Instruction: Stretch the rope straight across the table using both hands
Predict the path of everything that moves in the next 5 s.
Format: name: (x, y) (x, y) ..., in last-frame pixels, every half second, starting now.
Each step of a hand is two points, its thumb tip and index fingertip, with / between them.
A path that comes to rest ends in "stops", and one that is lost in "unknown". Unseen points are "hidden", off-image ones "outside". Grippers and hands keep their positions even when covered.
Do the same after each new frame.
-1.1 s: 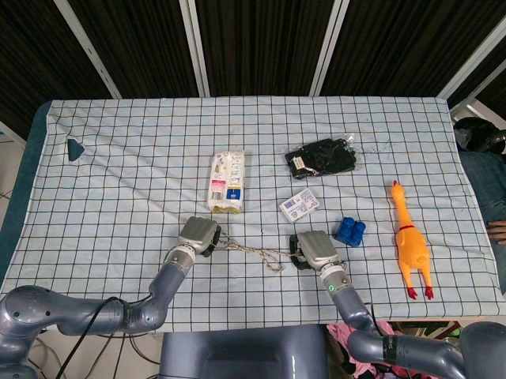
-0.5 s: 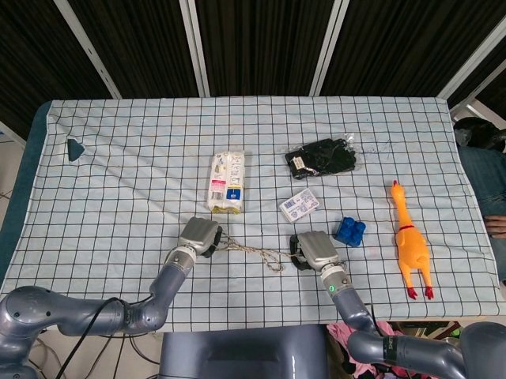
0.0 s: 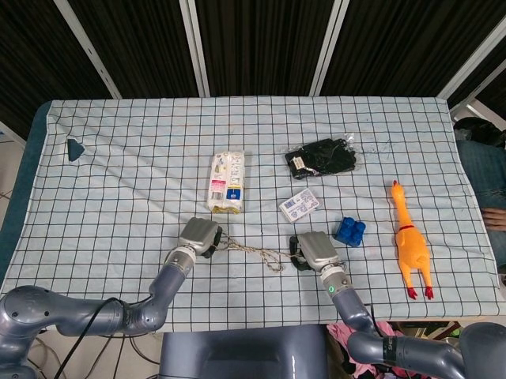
beige twisted rope: (255, 252) (255, 246) (256, 229) (256, 215) (260, 218) (263, 215) (263, 211) (264, 214) stops
left robot hand: (214, 249)/(217, 245) (210, 240)/(212, 236) (188, 218)/(190, 214) (158, 197)/(160, 193) (132, 193)/(133, 189) (123, 196)/(125, 192) (118, 202)/(120, 198) (121, 210)/(123, 206) (125, 216)/(127, 190) (129, 210)/(131, 163) (93, 238)/(90, 186)
right robot hand: (293, 257)/(293, 253) (304, 250)/(304, 246) (330, 238)/(330, 233) (364, 227)/(364, 222) (391, 221)/(392, 216) (403, 218)/(404, 213) (408, 218)/(409, 214) (408, 221)/(410, 217) (405, 227)/(410, 198) (412, 223)/(424, 171) (421, 259)/(435, 202)
human hand: (487, 229)/(483, 223) (488, 230)/(484, 223) (493, 237)/(486, 230) (496, 241)/(488, 235) (493, 238)/(487, 231) (488, 230)/(484, 223) (486, 228)/(483, 222) (492, 235)/(486, 229) (496, 241)/(488, 235) (494, 238)/(487, 232) (488, 231)/(484, 224)

